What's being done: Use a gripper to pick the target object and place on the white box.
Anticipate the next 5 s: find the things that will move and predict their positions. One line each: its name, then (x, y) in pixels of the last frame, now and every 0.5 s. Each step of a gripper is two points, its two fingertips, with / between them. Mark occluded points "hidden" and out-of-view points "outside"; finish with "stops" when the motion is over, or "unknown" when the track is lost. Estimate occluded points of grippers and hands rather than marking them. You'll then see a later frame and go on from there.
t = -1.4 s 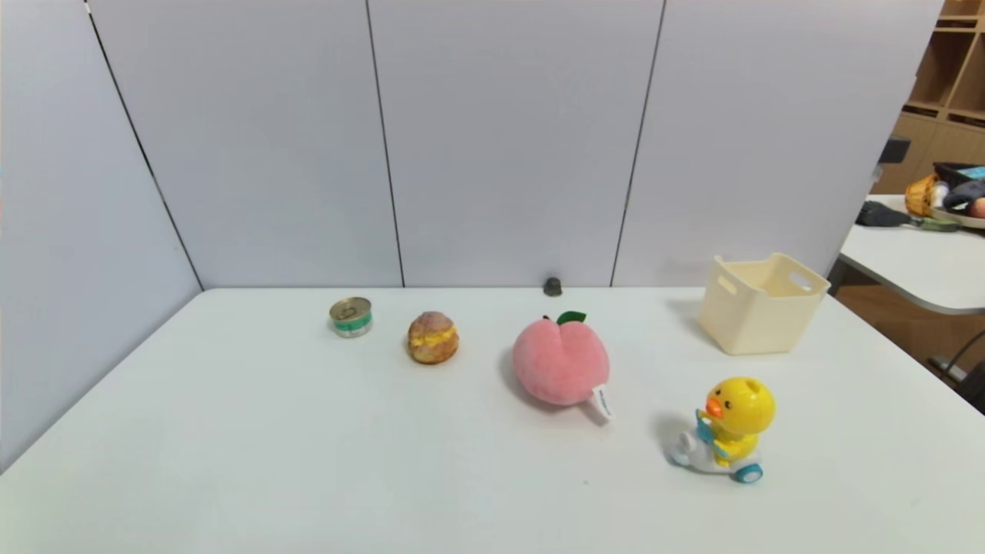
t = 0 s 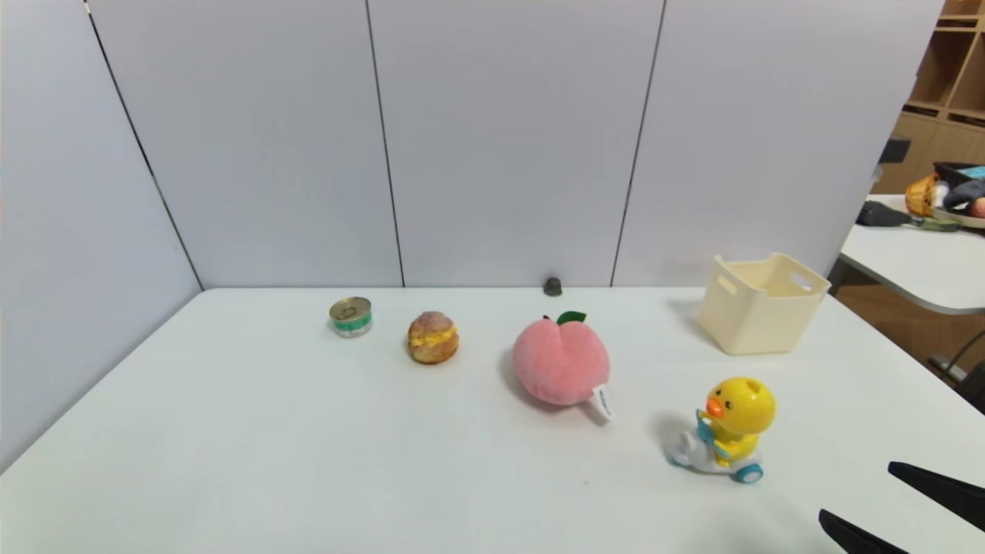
robot's right gripper: (803, 500)/(873, 458) (760, 486)/(830, 451) (736, 465)/(805, 436) (720, 451)/(789, 426) (703, 445)/(770, 422) (692, 439)/(757, 417) (679, 424)/(744, 404) (671, 420)/(734, 401) (667, 417)/(730, 399) (671, 408)/(720, 395) (682, 405)/(710, 397)

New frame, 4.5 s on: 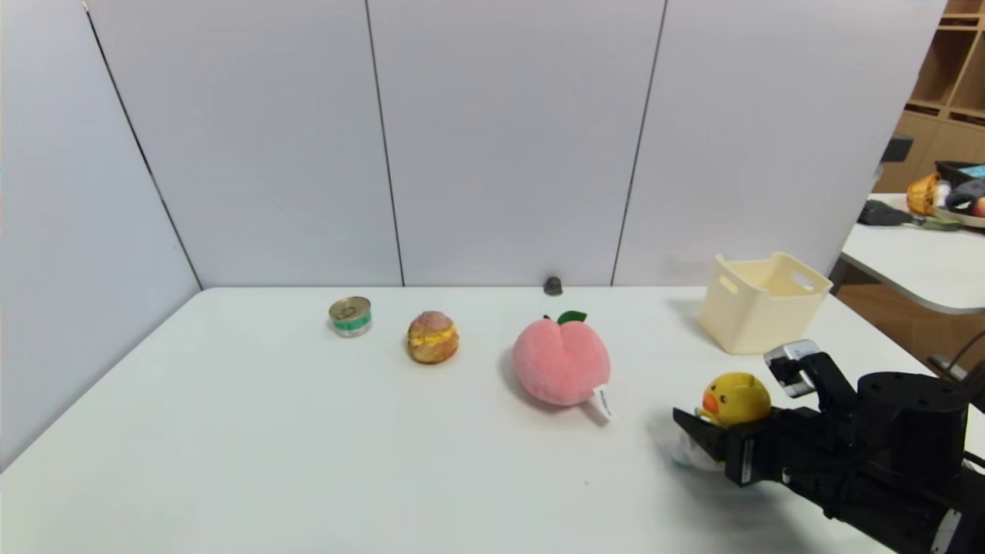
yellow duck scooter toy: (723, 428) (725, 416) (717, 400) (723, 346) (738, 282) (761, 218) (780, 178) (768, 203) (777, 195) (781, 208) (777, 230)
robot's right gripper: (673, 408)/(719, 395) (682, 405)/(710, 397) (695, 380)/(708, 377) (701, 337)/(714, 334) (712, 269)/(726, 268) (746, 194)/(760, 194) (759, 171)/(773, 171) (747, 198)/(759, 196) (756, 190)/(766, 187) (757, 203)/(765, 199) (755, 224)/(762, 219)

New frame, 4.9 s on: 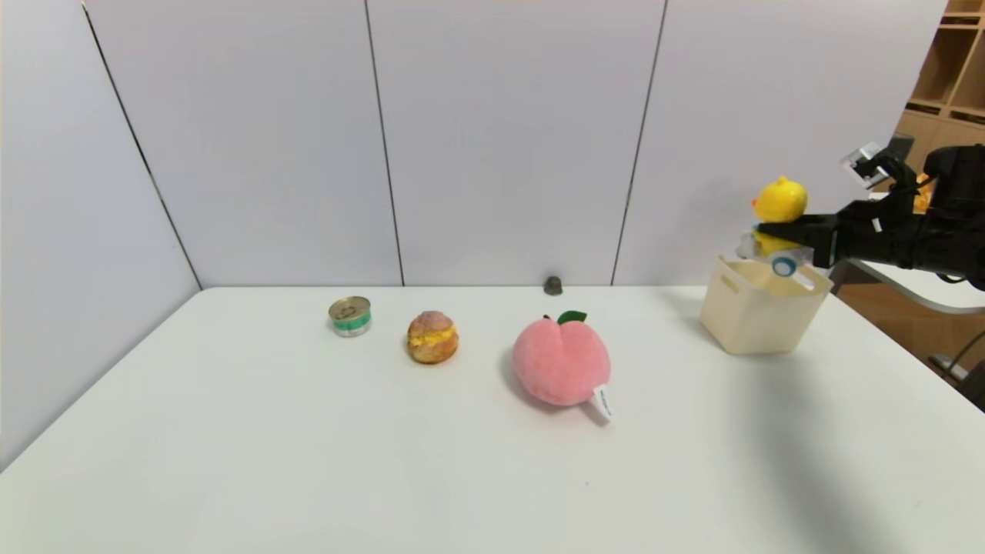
yellow duck scooter toy: (777, 228) (776, 236) (782, 240) (786, 249) (785, 248) (782, 249) (777, 254) (774, 255) (755, 289) (749, 299) (748, 299)
robot's right gripper: (756, 222)/(763, 217) (754, 229)/(761, 224) (760, 234)/(766, 227) (764, 242)/(769, 234) (764, 244)/(769, 235) (760, 242)/(765, 234) (757, 246)/(762, 238) (754, 248)/(759, 240) (749, 258)/(761, 232) (753, 251)/(771, 214) (818, 222)/(842, 179)

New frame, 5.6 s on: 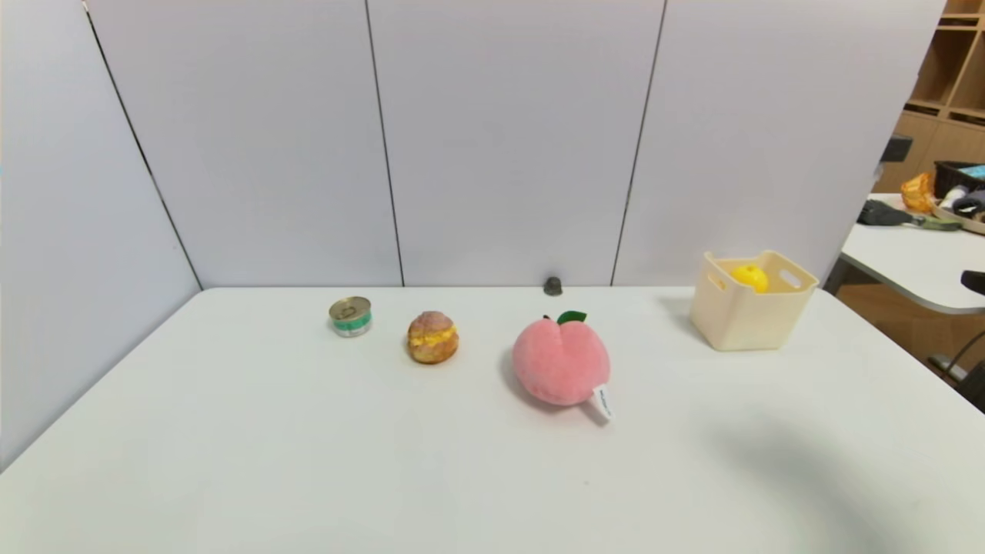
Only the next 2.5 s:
robot's right gripper: (959, 275)/outside outside outside outside outside outside

